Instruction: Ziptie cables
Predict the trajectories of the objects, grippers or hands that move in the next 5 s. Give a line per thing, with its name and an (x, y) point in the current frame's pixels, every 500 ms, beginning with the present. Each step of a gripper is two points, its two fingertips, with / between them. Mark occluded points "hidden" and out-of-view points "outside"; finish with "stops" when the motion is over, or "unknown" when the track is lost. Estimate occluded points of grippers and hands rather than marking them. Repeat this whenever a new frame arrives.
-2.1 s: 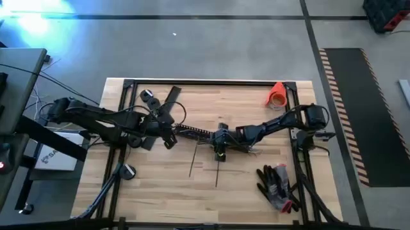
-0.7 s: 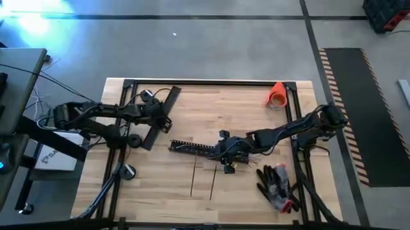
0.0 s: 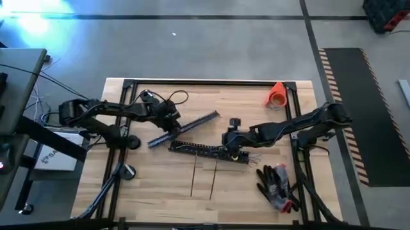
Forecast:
long black duct cover: (184, 129) (185, 132) (195, 133) (205, 133) (215, 149) (219, 163) (219, 168) (220, 169) (222, 167) (220, 169) (218, 170)
left gripper: (178, 135)/(175, 130) (179, 138)/(176, 132) (178, 134)/(176, 129) (177, 130)/(177, 126) (180, 143)/(180, 139) (183, 153)/(183, 149) (182, 162)/(183, 155) (178, 171)/(180, 160) (182, 172)/(182, 161) (186, 171)/(186, 165) (185, 170)/(185, 166)
right gripper: (218, 151)/(218, 146) (215, 141)/(210, 133) (223, 141)/(221, 134) (231, 141)/(231, 134) (243, 155)/(244, 150) (248, 167)/(249, 163) (248, 170)/(249, 165) (249, 171)/(249, 166) (249, 171)/(250, 167) (249, 171)/(249, 167) (248, 167)/(246, 159)

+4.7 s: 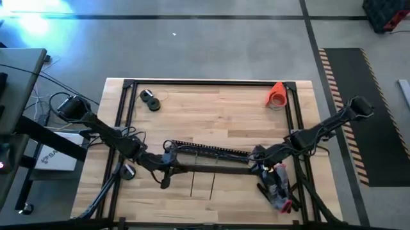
long black duct cover: (220, 170) (217, 170) (215, 165) (215, 165) (215, 164) (213, 158) (210, 151) (208, 150) (209, 148) stops
left gripper: (187, 170)/(187, 166) (184, 170)/(184, 167) (182, 168)/(182, 164) (182, 168)/(182, 164) (182, 168)/(182, 164) (175, 161)/(175, 157) (166, 151)/(166, 147) (167, 146)/(167, 143) (169, 144)/(169, 140) (174, 142)/(174, 139) (173, 144)/(173, 140)
right gripper: (249, 171)/(249, 167) (248, 165)/(244, 154) (231, 174)/(234, 157) (225, 171)/(227, 158) (227, 170)/(227, 159) (224, 164)/(224, 154) (218, 158)/(219, 146) (215, 157)/(217, 146) (216, 155)/(217, 143) stops

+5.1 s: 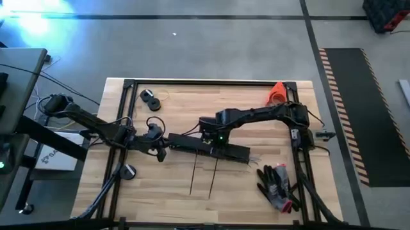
long black duct cover: (209, 146) (211, 148) (210, 149) (209, 153) (209, 154) (210, 149) (211, 151) (208, 158) (209, 176) (212, 177) (215, 178)
left gripper: (173, 144)/(173, 141) (176, 146)/(176, 142) (175, 145)/(175, 141) (175, 146)/(175, 142) (175, 148)/(175, 144) (176, 150)/(176, 146) (179, 153)/(179, 149) (178, 167)/(177, 164) (177, 186)/(176, 182) (177, 188)/(176, 184) (178, 191)/(177, 186)
right gripper: (217, 153)/(218, 141) (218, 155)/(220, 143) (218, 156)/(219, 144) (218, 158)/(219, 147) (218, 160)/(219, 149) (220, 154)/(220, 143) (221, 155)/(221, 144) (225, 159)/(224, 149) (235, 176)/(233, 164) (234, 177)/(231, 166) (233, 179)/(230, 168)

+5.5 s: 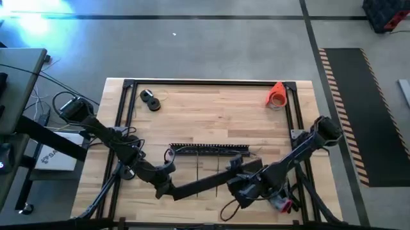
black slotted duct with zip-tied cables: (209, 150) (209, 150) (209, 150) (209, 150) (209, 150) (209, 150) (210, 150) (211, 150) (212, 150) (215, 150) (218, 150)
long black duct cover: (218, 180) (220, 170) (216, 159) (209, 147) (209, 144) (208, 146) (209, 148) (209, 149) (210, 149) (212, 149) (215, 149)
left gripper: (179, 193)/(178, 188) (173, 174)/(172, 171) (170, 161)/(170, 158) (168, 150)/(168, 147) (169, 148)/(169, 145) (171, 150)/(171, 147) (172, 151)/(172, 147) (173, 150)/(173, 147) (175, 150)/(175, 147) (180, 150)/(180, 147) (184, 150)/(184, 147)
right gripper: (233, 181)/(229, 171) (230, 174)/(229, 163) (225, 164)/(224, 152) (218, 153)/(217, 141) (217, 150)/(217, 138) (217, 152)/(216, 140) (217, 154)/(217, 142) (217, 155)/(217, 143) (218, 156)/(218, 144) (220, 156)/(220, 143) (222, 155)/(222, 143)

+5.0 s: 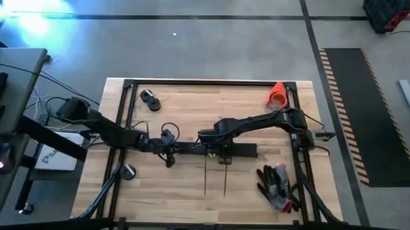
black slotted duct with zip-tied cables: (218, 150) (225, 150) (231, 150) (231, 150) (226, 150) (219, 151) stops
long black duct cover: (215, 149) (223, 144) (231, 140) (244, 135) (236, 143) (222, 153) (218, 150) stops
left gripper: (184, 150)/(184, 147) (187, 150)/(186, 147) (190, 150)/(189, 148) (197, 155)/(196, 152) (193, 155)/(192, 151) (185, 153)/(185, 149) (174, 152)/(172, 142) (177, 148)/(177, 142) (181, 148)/(180, 144) (183, 151)/(183, 147) (185, 153)/(185, 149)
right gripper: (222, 155)/(222, 143) (230, 150)/(229, 138) (238, 146)/(237, 134) (250, 143)/(253, 132) (243, 150)/(245, 139) (231, 160)/(232, 148) (228, 157)/(228, 144) stops

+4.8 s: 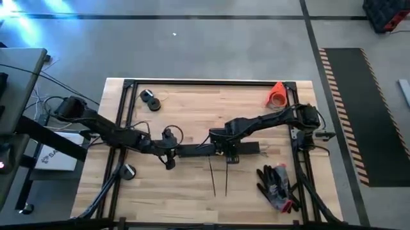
black slotted duct with zip-tied cables: (220, 150) (222, 150) (222, 148) (221, 147) (220, 146) (219, 145) (218, 143) (218, 142) (217, 142) (220, 141) (222, 140)
long black duct cover: (218, 149) (220, 149) (221, 147) (221, 147) (220, 146) (219, 144) (218, 142) (217, 142) (217, 141) (220, 140) (222, 139)
right gripper: (227, 155)/(227, 143) (229, 155)/(228, 143) (228, 151)/(227, 141) (221, 148)/(221, 145) (222, 147)/(221, 143) (221, 145)/(221, 141) (224, 142)/(223, 138) (226, 140)/(226, 136) (227, 139)/(226, 135) (233, 136)/(232, 132) (242, 130)/(241, 127)

